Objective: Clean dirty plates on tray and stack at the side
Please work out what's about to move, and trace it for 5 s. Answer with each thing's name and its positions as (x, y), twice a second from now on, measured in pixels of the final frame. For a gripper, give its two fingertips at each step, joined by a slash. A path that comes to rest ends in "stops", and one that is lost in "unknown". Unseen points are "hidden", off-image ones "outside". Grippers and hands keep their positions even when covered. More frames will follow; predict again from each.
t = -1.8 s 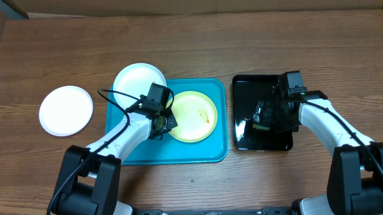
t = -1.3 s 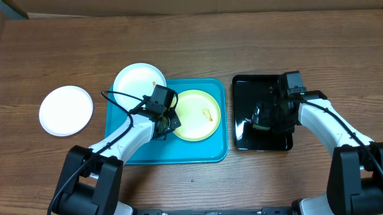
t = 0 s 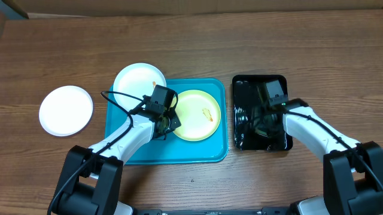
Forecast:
green and yellow sponge: (262, 127) (259, 125) (256, 124) (255, 123) (256, 123) (257, 126) (259, 127) (261, 126) (261, 127) (260, 128) (242, 121)
robot's right gripper: (256, 120)/(273, 121) (247, 120)/(263, 122) (248, 110)/(265, 112) (250, 115)/(264, 116) (253, 120)/(263, 121) (247, 118)/(271, 120) (254, 122)/(262, 123) (261, 119)/(262, 119) (263, 123)/(263, 123) (260, 124)/(261, 124) (243, 117)/(243, 117)

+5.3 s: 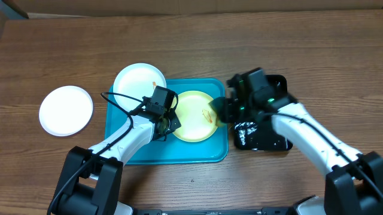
green and yellow sponge: (218, 112) (205, 112) (205, 112) (205, 112) (204, 112) (203, 115) (199, 117) (197, 116) (194, 114) (222, 111) (256, 106)
robot's right gripper: (219, 114)/(220, 114) (208, 110)/(208, 110) (209, 112)/(209, 111) (205, 113)/(214, 109) (207, 113)/(211, 112) (209, 118)/(209, 118) (196, 119)/(196, 119) (207, 107)/(207, 107) (200, 117)/(200, 117) (214, 96)/(214, 96) (258, 106)/(258, 106)

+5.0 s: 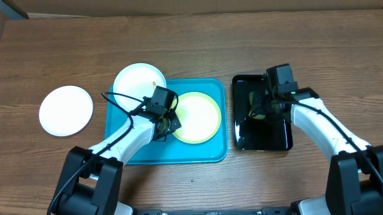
yellow plate: (196, 118) (196, 118) (196, 118) (196, 118) (196, 118) (196, 118) (195, 118) (194, 115) (190, 105) (172, 91) (142, 81)
green and yellow sponge: (256, 106) (256, 108) (259, 113) (261, 116) stops
robot's left gripper: (170, 126)/(170, 126) (170, 126)/(170, 126) (170, 126)/(170, 126) (170, 126)/(170, 126) (170, 126)/(170, 126) (170, 126)/(170, 126) (170, 126)/(170, 126) (167, 116)/(167, 116) (163, 109)/(163, 109) (145, 94)/(145, 94) (109, 91)/(109, 91)
robot's right gripper: (258, 106)/(258, 106) (254, 111)/(274, 114) (255, 118)/(270, 120) (254, 103)/(270, 105) (250, 114)/(276, 117) (251, 94)/(279, 97) stops

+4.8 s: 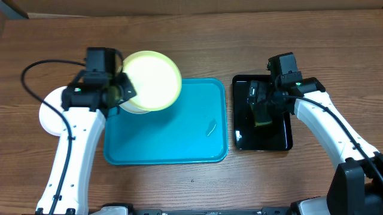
yellow plate: (151, 81) (128, 81) (106, 84) (84, 88) (56, 107) (61, 111) (67, 110) stops
white plate with orange smear: (139, 88) (139, 88) (139, 88) (139, 88) (139, 88) (139, 88) (139, 88) (139, 88) (140, 89) (145, 89) (155, 90)
robot's left gripper: (121, 91)/(121, 90) (99, 93)/(99, 93) (79, 92)/(79, 92) (59, 103)/(59, 103) (34, 132)/(34, 132) (38, 129)/(48, 110) (84, 102)/(95, 92) (100, 96)/(112, 91) (106, 94)/(117, 90) (120, 102)/(126, 99) (131, 107)/(135, 106)

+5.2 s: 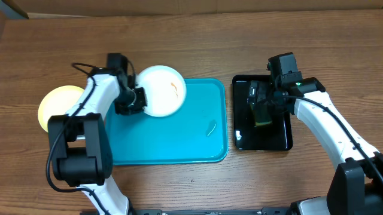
white plate with orange smear: (160, 91) (180, 113) (184, 114) (183, 110) (182, 110) (187, 103) stops
robot's left gripper: (141, 110)/(144, 110) (149, 112)/(156, 111) (159, 122)/(160, 121) (157, 120)/(158, 120) (158, 121)/(158, 121) (165, 118)/(166, 117) (164, 120)/(172, 115) (164, 113)/(168, 111) (163, 113)/(170, 109) (161, 112)/(172, 106) (160, 114)/(161, 113)
robot's right gripper: (251, 94)/(279, 97) (251, 94)/(279, 97) (251, 94)/(279, 97) (251, 94)/(279, 97) (248, 102)/(275, 105) (252, 121)/(273, 123) (256, 114)/(277, 116) (259, 118)/(267, 119) (249, 102)/(274, 105) (251, 110)/(274, 112) (254, 112)/(269, 114)

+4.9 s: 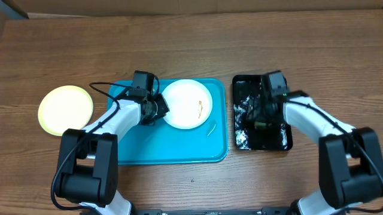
white plate with orange smear: (187, 104) (184, 104) (187, 108) (189, 106) (190, 105) (191, 108) (191, 107) (186, 108) (185, 108) (190, 108) (193, 108)
green and yellow sponge: (260, 120) (257, 122) (262, 118) (263, 119) (264, 120) (260, 118) (259, 121) (261, 121) (237, 112) (215, 107) (207, 107)
robot's left gripper: (161, 113)/(162, 112) (160, 116)/(161, 116) (163, 119)/(163, 118) (167, 114)/(167, 114) (164, 119)/(176, 111) (167, 119)/(167, 118) (163, 118)/(176, 110) (161, 116)/(161, 116) (161, 119)/(161, 119) (168, 119)/(168, 119) (172, 120)/(172, 120)
robot's right gripper: (251, 113)/(272, 115) (256, 118)/(256, 118) (260, 112)/(260, 112) (260, 111)/(261, 111) (265, 114)/(265, 114) (261, 111)/(261, 111) (259, 115)/(259, 115) (259, 116)/(260, 116) (240, 109)/(240, 109) (209, 107)/(210, 107) (207, 104)/(214, 102)

